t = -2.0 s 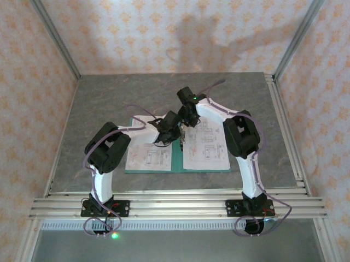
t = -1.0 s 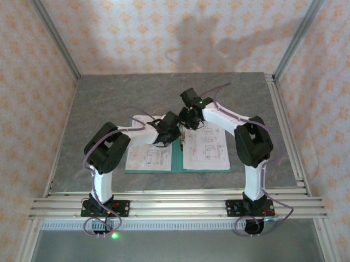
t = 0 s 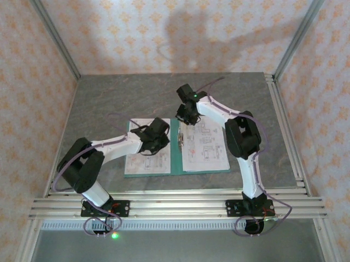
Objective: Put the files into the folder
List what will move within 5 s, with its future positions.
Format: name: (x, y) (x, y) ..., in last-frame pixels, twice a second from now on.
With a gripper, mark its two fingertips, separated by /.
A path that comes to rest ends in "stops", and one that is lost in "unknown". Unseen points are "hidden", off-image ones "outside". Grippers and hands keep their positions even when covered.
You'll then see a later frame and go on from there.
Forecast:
green folder with metal clip: (177, 146) (177, 146) (177, 146) (179, 145) (184, 142) (189, 139) (193, 136) stops
stack of printed sheets: (204, 144) (204, 144) (204, 144) (206, 143) (211, 138) (216, 133) (219, 129) stops
robot's left gripper: (163, 143)/(163, 143) (150, 161)/(150, 161) (151, 161)/(151, 161) (151, 161)/(151, 161) (150, 161)/(150, 161) (157, 162)/(157, 162) (174, 155)/(174, 155) stops
robot's right gripper: (182, 121)/(183, 122) (181, 121)/(183, 122) (180, 126)/(181, 126) (178, 127)/(179, 128) (181, 142)/(182, 142) (188, 138)/(193, 143) (198, 129)/(200, 135) (198, 130)/(200, 136) (199, 132)/(200, 136) (200, 132)/(200, 134) (201, 135)/(201, 135)

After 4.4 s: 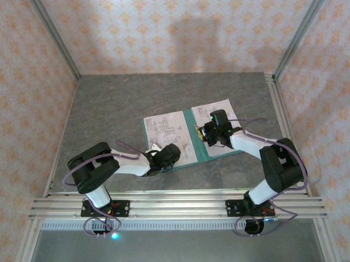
green folder with metal clip: (193, 136) (193, 136) (193, 136) (193, 136) (193, 136) (193, 136) (192, 135) (190, 135) (189, 134) (188, 136) (185, 139)
stack of printed sheets: (220, 128) (220, 129) (220, 129) (220, 129) (219, 128) (219, 128) (218, 127) (216, 125) (215, 123) (213, 125) (211, 130)
robot's left gripper: (174, 155)/(174, 155) (174, 156)/(174, 156) (174, 156)/(174, 156) (174, 156)/(174, 156) (174, 156)/(174, 156) (174, 156)/(174, 156) (174, 156)/(174, 156) (174, 156)/(174, 156) (175, 156)/(175, 156) (174, 156)/(174, 156) (162, 154)/(163, 152)
robot's right gripper: (199, 132)/(200, 134) (200, 134)/(201, 135) (201, 137)/(201, 137) (202, 138)/(202, 138) (203, 141)/(203, 141) (203, 141)/(203, 141) (203, 141)/(203, 141) (202, 141)/(202, 141) (201, 140)/(201, 140) (199, 137)/(203, 142) (201, 124)/(209, 131)

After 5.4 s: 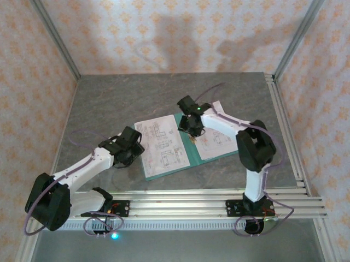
robot's left gripper: (131, 157)/(139, 150) (132, 164)/(140, 157) (134, 166)/(143, 158) (131, 148)/(140, 140) (134, 137)/(143, 130) (138, 169)/(147, 160) (140, 171)/(147, 160) (141, 174)/(149, 164) (146, 159)/(151, 152) (141, 159)/(147, 151) (138, 167)/(145, 158)
robot's right gripper: (183, 129)/(191, 132) (189, 136)/(195, 135) (190, 135)/(194, 135) stops

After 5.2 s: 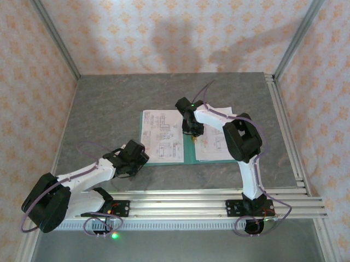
green folder with metal clip: (189, 136) (189, 136) (189, 136) (181, 134) (171, 133) (173, 136) (180, 137) (184, 139) (188, 141) stops
stack of printed sheets: (216, 134) (217, 135) (217, 136) (206, 135) (192, 136) (190, 140) stops
robot's left gripper: (138, 167)/(145, 159) (140, 163)/(145, 157) (143, 153)/(145, 151) (144, 143)/(144, 143) (132, 138)/(132, 138) (140, 136)/(140, 136) (176, 146)/(178, 147) (197, 150)/(218, 160) (152, 121)/(174, 118) (99, 129)/(123, 126) (97, 131)/(117, 127)
robot's right gripper: (191, 134)/(193, 135) (192, 134)/(194, 135) (192, 134)/(194, 135) (186, 134)/(188, 134) (157, 130)/(166, 132) (207, 123)/(214, 130) (213, 132)/(216, 136) (221, 128)/(229, 137) (242, 115)/(254, 125) (254, 125)/(274, 135) (239, 127)/(258, 133)

